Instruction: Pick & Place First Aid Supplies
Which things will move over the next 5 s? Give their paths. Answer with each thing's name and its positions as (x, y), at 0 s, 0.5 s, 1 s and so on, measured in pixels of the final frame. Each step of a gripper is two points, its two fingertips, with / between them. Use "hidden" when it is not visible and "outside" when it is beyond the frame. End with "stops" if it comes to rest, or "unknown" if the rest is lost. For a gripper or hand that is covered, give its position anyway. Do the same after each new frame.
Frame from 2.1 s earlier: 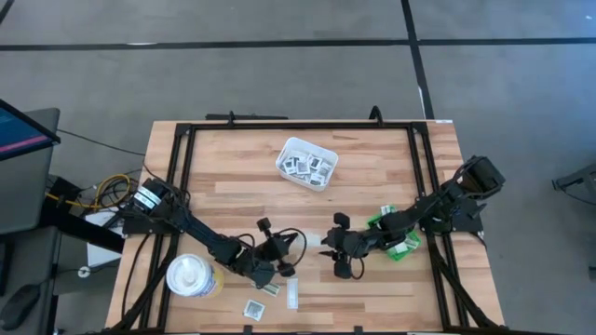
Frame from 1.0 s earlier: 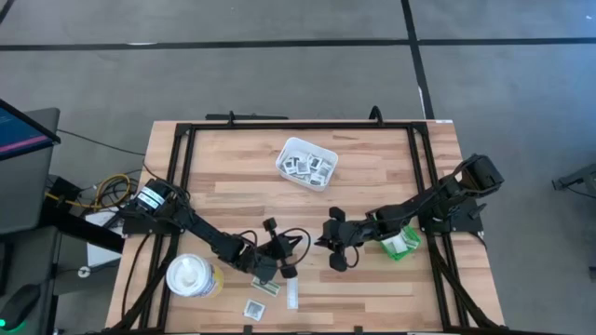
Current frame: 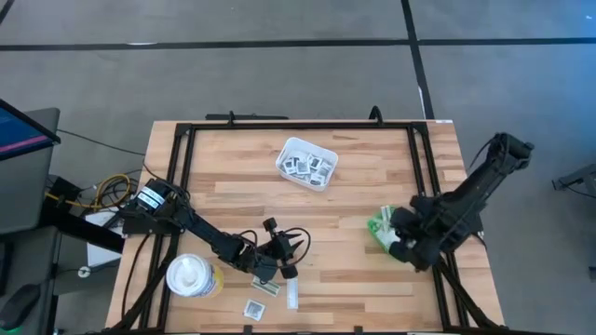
wrapped adhesive bandage: hidden hidden (255, 268) (255, 268) (255, 268) (253, 266) (252, 264) (275, 254) (303, 242) (321, 243) (326, 245)
robot's left gripper: (302, 235)/(304, 240) (303, 232)/(305, 237) (304, 233)/(306, 238) (308, 240)/(309, 246) (258, 243)/(260, 248) (243, 251)/(245, 254) (244, 250)/(246, 254) (251, 254)/(251, 254) (297, 235)/(297, 235) (319, 238)/(319, 238) (320, 239)/(320, 239)
robot's right gripper: (389, 224)/(389, 224) (395, 227)/(395, 227) (391, 231)/(394, 226) (356, 233)/(358, 225) (352, 233)/(354, 224) (352, 235)/(354, 226) (352, 234)/(354, 226) (352, 234)/(354, 225) (337, 228)/(339, 220) (328, 238)/(329, 232) (329, 242)/(330, 235)

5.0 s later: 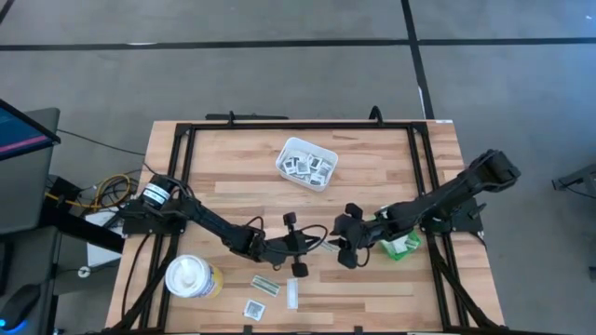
wrapped adhesive bandage: (326, 245) (329, 242) (332, 240) (352, 236) (384, 231) (386, 233) hidden (386, 233) stops
wrapped adhesive bandage: (292, 293) (292, 293) (292, 293) (292, 293) (292, 293) (292, 293) (292, 293) (292, 293) (292, 293) (293, 293) (295, 280)
robot's left gripper: (320, 239)/(320, 239) (322, 238)/(322, 238) (323, 237)/(323, 238) (322, 237)/(323, 238) (322, 237)/(323, 238) (323, 236)/(323, 236) (325, 248)/(325, 248) (306, 270)/(306, 275) (294, 274)/(294, 282) (291, 277)/(291, 284) (291, 275)/(291, 276)
robot's right gripper: (329, 242)/(330, 235) (327, 244)/(327, 238) (331, 245)/(331, 244) (352, 238)/(352, 238) (388, 228)/(388, 228) (391, 232)/(392, 229) (354, 232)/(355, 228) (346, 242)/(346, 238) (341, 247)/(341, 243) stops

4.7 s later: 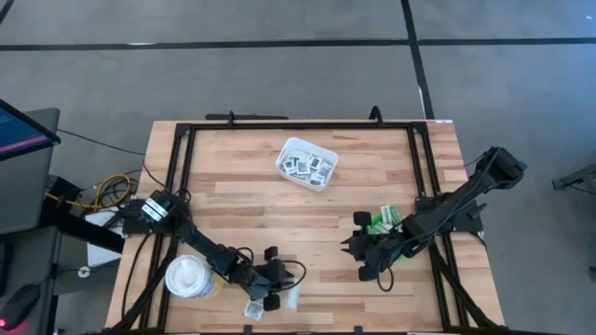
wrapped adhesive bandage: (293, 293) (296, 271) (309, 253) (308, 249) (309, 248) (311, 248) (314, 247) (316, 247) (316, 251) (316, 255) (332, 250)
robot's left gripper: (290, 276)/(291, 282) (297, 260)/(297, 260) (308, 241)/(308, 241) (311, 238)/(311, 238) (312, 236)/(312, 236) (313, 235)/(313, 235) (313, 237)/(313, 238) (314, 239)/(314, 239) (315, 245)/(315, 245) stops
robot's right gripper: (342, 249)/(341, 244) (337, 246)/(337, 242) (320, 244)/(321, 240) (317, 245)/(317, 240) (317, 244)/(317, 239) (317, 243)/(317, 239) (316, 241)/(317, 236) (321, 245)/(321, 242) (319, 242)/(319, 239) (318, 248)/(318, 247) (321, 247)/(321, 247)

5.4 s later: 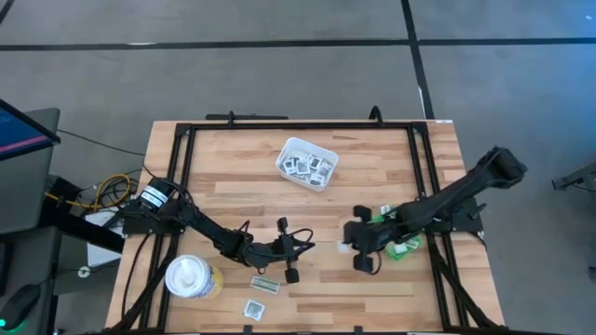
wrapped adhesive bandage: (345, 246) (389, 240) (396, 241) (390, 239) stops
robot's left gripper: (315, 245)/(315, 245) (315, 245)/(315, 245) (315, 245)/(315, 245) (316, 242)/(316, 242) (317, 251)/(317, 251) (321, 247)/(321, 253) (287, 262)/(288, 269) (253, 268)/(256, 274) (253, 274)/(256, 280) (255, 277)/(257, 281) (260, 277)/(261, 279)
robot's right gripper: (341, 243)/(341, 243) (385, 234)/(385, 234) (394, 233)/(394, 233) (390, 235)/(391, 229) (358, 230)/(360, 224) (348, 254)/(347, 248) stops

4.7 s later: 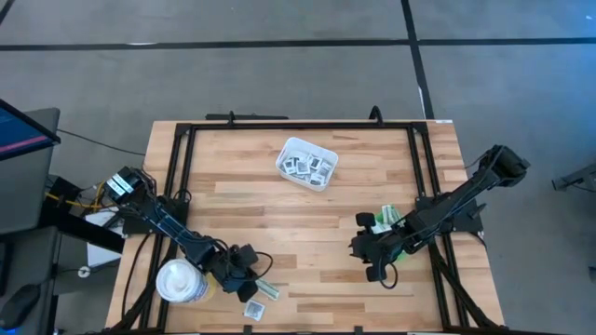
wrapped adhesive bandage: (266, 288) (267, 290) (268, 288) (295, 262) (317, 241) (333, 241) (371, 238) (395, 235) stops
robot's left gripper: (257, 278)/(257, 280) (261, 277)/(262, 280) (262, 280)/(262, 281) (305, 239)/(305, 239) (313, 241)/(313, 241) (313, 239)/(314, 240) (313, 239)/(313, 240) (313, 239)/(313, 240) (314, 237)/(314, 238) (317, 252)/(317, 257) (281, 291)/(281, 297)
robot's right gripper: (350, 254)/(349, 247) (350, 254)/(349, 247) (350, 254)/(349, 247) (326, 244)/(326, 237) (319, 243)/(320, 237) (322, 246)/(322, 246) (370, 229)/(370, 229) (400, 230)/(401, 228) (382, 229)/(384, 225) (352, 237)/(353, 233) (352, 237)/(353, 233)

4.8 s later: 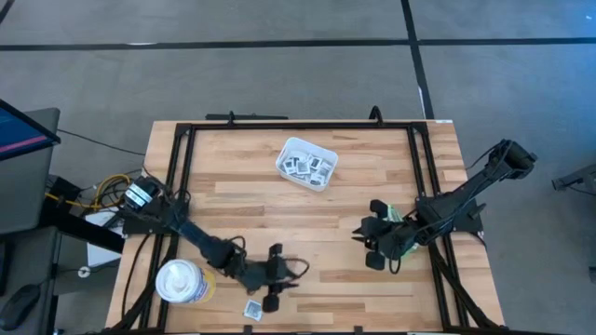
square wipe packet: (254, 310) (254, 310) (254, 309) (263, 287) (278, 253) (278, 251) (278, 249) (284, 246) (299, 194) (302, 170) (302, 168)
yellow canister with white lid: (185, 282) (176, 285) stops
robot's left gripper: (301, 277)/(300, 284) (260, 306)/(258, 312) (255, 301)/(254, 306) (265, 287)/(265, 287) (284, 249)/(285, 251) (283, 249)/(285, 259) (278, 250)/(279, 259) (281, 252)/(281, 253) (304, 204)/(304, 204) (303, 160)/(305, 163) (304, 171)/(307, 176)
robot's right gripper: (352, 237)/(353, 233) (352, 237)/(353, 233) (352, 237)/(353, 233) (352, 238)/(352, 233) (349, 233)/(350, 229) (350, 233)/(350, 228) (350, 233)/(350, 229) (350, 233)/(350, 229) (349, 228)/(349, 224) (348, 226)/(349, 222) (354, 225)/(354, 220)

